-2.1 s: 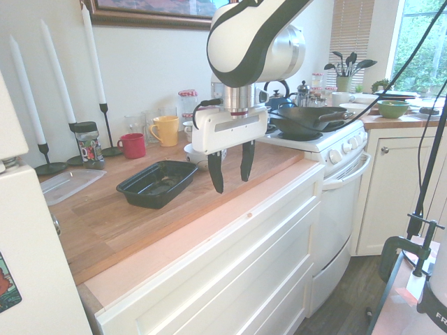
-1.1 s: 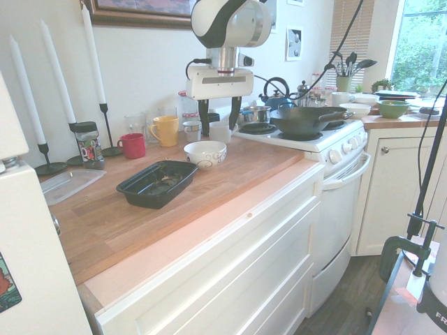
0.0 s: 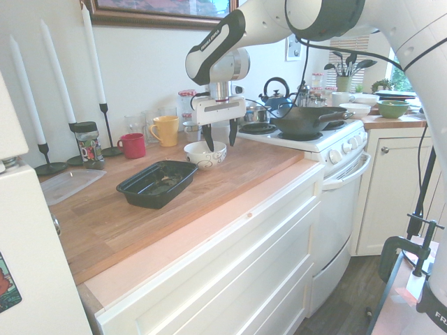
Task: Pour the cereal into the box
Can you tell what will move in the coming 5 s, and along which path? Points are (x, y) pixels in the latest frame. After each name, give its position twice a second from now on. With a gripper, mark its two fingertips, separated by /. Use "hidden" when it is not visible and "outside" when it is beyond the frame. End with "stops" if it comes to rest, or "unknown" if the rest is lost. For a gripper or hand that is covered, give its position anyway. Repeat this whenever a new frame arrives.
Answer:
white patterned bowl: (205, 155) (205, 155) (205, 155) (203, 155) (200, 154) (195, 147) (189, 137) (182, 134) (172, 138) (163, 142) (164, 146)
tan cereal pieces: hidden hidden hidden hidden hidden hidden hidden (181, 141) (172, 146) (162, 150) (163, 155)
robot gripper: (212, 151)/(232, 146) (208, 160)/(228, 156) (209, 162)/(226, 160) (211, 159)/(222, 157) (212, 156)/(219, 154) (208, 145)/(214, 144) (202, 133)/(209, 132) (195, 127)/(201, 126) (184, 129)/(190, 127) (173, 131)/(180, 129) (172, 132)/(179, 129)

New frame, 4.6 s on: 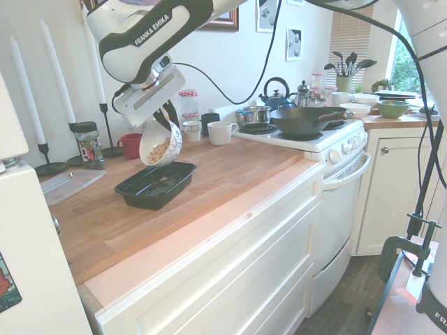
white patterned bowl: (161, 143) (165, 146) (169, 149) (169, 146) (171, 142) (170, 138) (168, 133) (171, 124) (183, 121) (202, 121) (210, 136)
tan cereal pieces: (161, 151) (164, 156) (168, 161) (164, 170) (160, 184) (159, 187) stops
robot gripper: (170, 131)/(177, 129) (173, 133)/(179, 129) (175, 134)/(182, 130) (174, 130)/(180, 126) (174, 124)/(180, 120) (171, 120)/(176, 115) (169, 114)/(175, 109) (178, 109)/(184, 105) (196, 112)/(203, 110) (216, 116)/(223, 116) (223, 133)/(230, 135)

